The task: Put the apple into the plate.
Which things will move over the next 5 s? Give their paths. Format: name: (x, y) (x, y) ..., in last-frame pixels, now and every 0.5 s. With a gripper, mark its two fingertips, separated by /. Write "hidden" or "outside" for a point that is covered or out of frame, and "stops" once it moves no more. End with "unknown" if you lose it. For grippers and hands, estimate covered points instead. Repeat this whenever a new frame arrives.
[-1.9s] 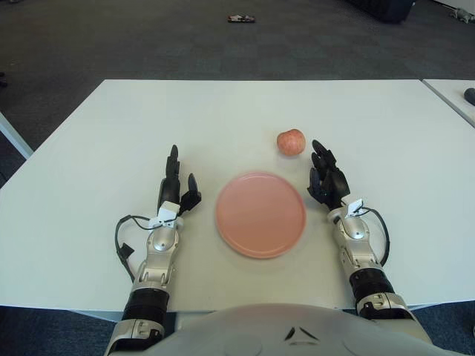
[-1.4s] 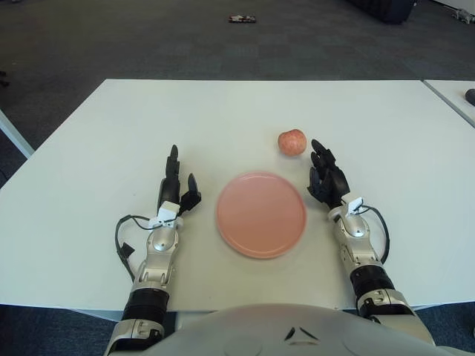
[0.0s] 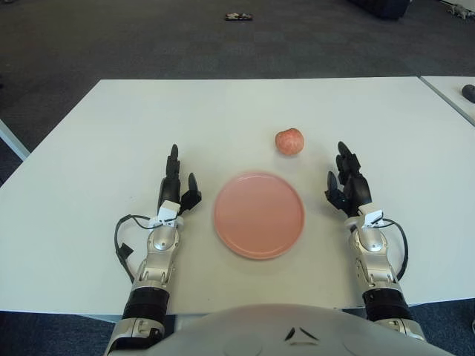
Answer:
right gripper: (330, 172)/(341, 142) (342, 141)/(363, 105) (358, 75)/(397, 18) (324, 78)/(355, 14) (290, 82)/(312, 11) (284, 102)/(296, 44) (278, 121)/(282, 74) (281, 129)/(280, 86) (288, 133)/(288, 95) (290, 136)/(292, 102) (291, 142)/(292, 108)

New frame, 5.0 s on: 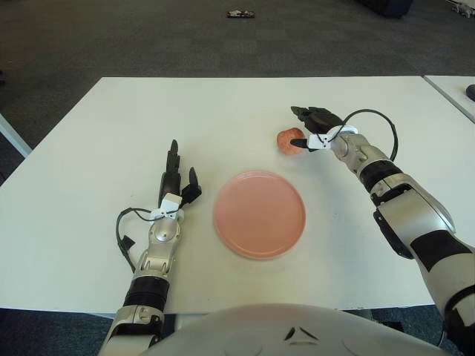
right gripper: (291, 142)/(292, 108) (291, 148)/(290, 113) (292, 152)/(289, 115) (292, 156)/(287, 115) (291, 157)/(284, 115) (290, 158)/(281, 116) (289, 159)/(279, 117) (288, 159)/(278, 117) (288, 159)/(277, 118) (287, 159)/(276, 118) (289, 161)/(279, 124)

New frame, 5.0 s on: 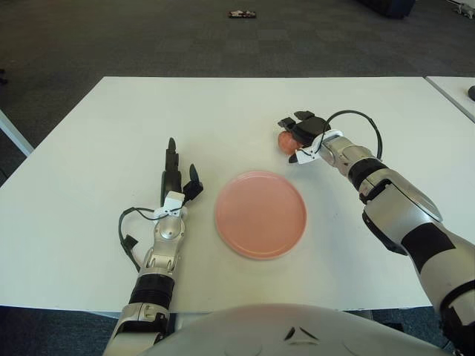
red apple: (291, 142) (295, 146) (296, 148) (297, 148) (297, 148) (298, 148) (286, 118) (289, 108) (286, 135) (280, 154) (266, 154)
right gripper: (289, 161)/(279, 124) (295, 164)/(285, 134) (298, 165)/(285, 137) (299, 165)/(285, 138) (298, 165)/(285, 136) (297, 165)/(286, 135) (295, 134)/(286, 99) (293, 127)/(287, 89) (292, 127)/(288, 98) (292, 139)/(287, 117) (296, 175)/(288, 158)

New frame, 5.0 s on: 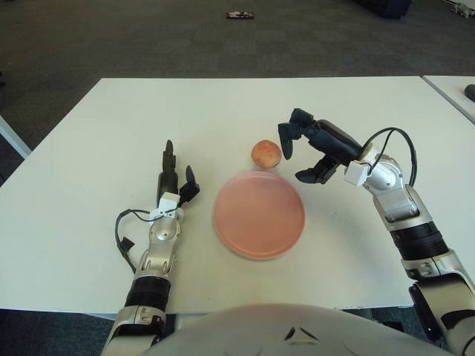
red apple: (266, 154) (248, 155) (247, 148) (252, 144) (265, 146) (270, 146) stops
right gripper: (296, 175)/(288, 158) (296, 175)/(289, 159) (291, 142)/(290, 124) (287, 118)/(289, 100) (280, 114)/(283, 95) (267, 118)/(268, 93) (262, 122)/(260, 84) (263, 128)/(260, 83) (265, 131)/(262, 87) (266, 137)/(264, 96) (269, 144)/(265, 109)

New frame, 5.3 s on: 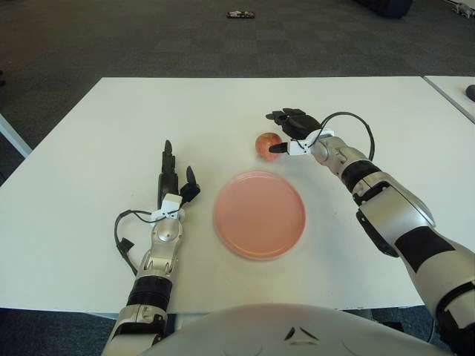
right gripper: (270, 149)/(266, 116) (269, 154)/(265, 121) (270, 158)/(265, 125) (270, 162)/(263, 127) (270, 164)/(262, 128) (271, 164)/(262, 128) (272, 165)/(262, 128) (273, 165)/(263, 129) (274, 167)/(265, 135) (275, 170)/(265, 138) (275, 171)/(264, 139)

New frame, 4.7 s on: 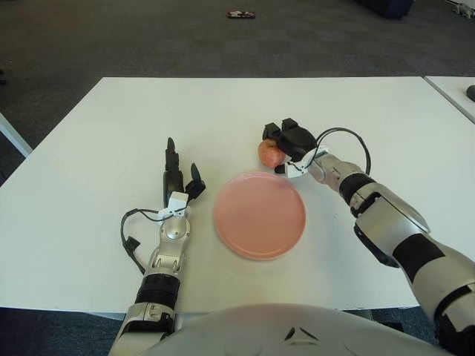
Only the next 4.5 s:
red apple: (272, 153) (271, 154) (273, 148) (272, 122) (269, 109) (267, 94) (269, 131) (278, 165) (280, 177) (281, 188)
right gripper: (275, 171)/(264, 139) (275, 171)/(263, 139) (276, 165)/(266, 133) (273, 142)/(265, 106) (270, 130)/(261, 92) (267, 118)/(257, 73) (273, 153)/(255, 112) (288, 187)/(261, 150) (292, 198)/(261, 163) (294, 208)/(261, 174)

